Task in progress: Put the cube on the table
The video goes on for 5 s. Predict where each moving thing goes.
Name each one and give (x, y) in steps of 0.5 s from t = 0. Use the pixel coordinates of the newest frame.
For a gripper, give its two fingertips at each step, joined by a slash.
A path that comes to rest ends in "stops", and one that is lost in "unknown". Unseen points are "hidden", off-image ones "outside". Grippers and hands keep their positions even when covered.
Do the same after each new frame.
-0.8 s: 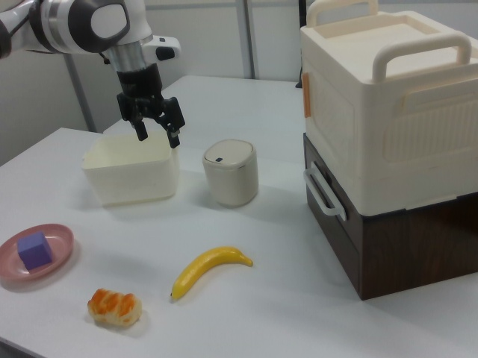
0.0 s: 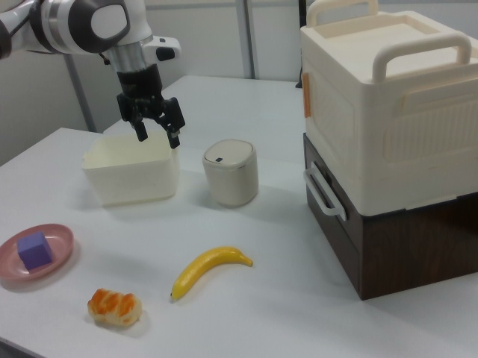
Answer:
purple cube: (34, 251) (34, 251) (34, 251) (34, 251) (34, 251) (34, 251) (34, 251) (34, 251) (34, 251) (44, 248) (93, 230)
gripper: (175, 146)/(146, 140) (175, 147)/(146, 141) (169, 151)/(140, 145) (172, 157)/(141, 153) (175, 160)/(143, 156) (176, 164)/(144, 160) (133, 189)/(100, 186) (73, 221)/(37, 224) (44, 242)/(6, 250) (42, 247)/(19, 254) (62, 221)/(41, 227)

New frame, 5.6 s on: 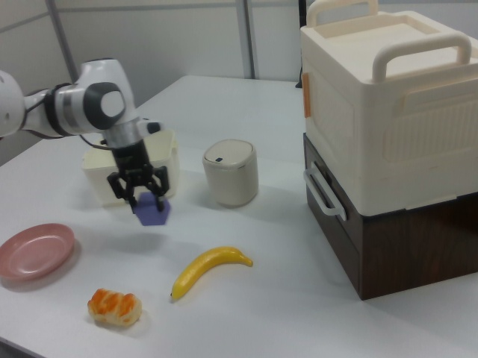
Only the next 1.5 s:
purple cube: (152, 209) (165, 214) (178, 219) (186, 222)
gripper: (162, 210)/(139, 212) (175, 174)/(144, 176) (168, 151)/(140, 142) unknown

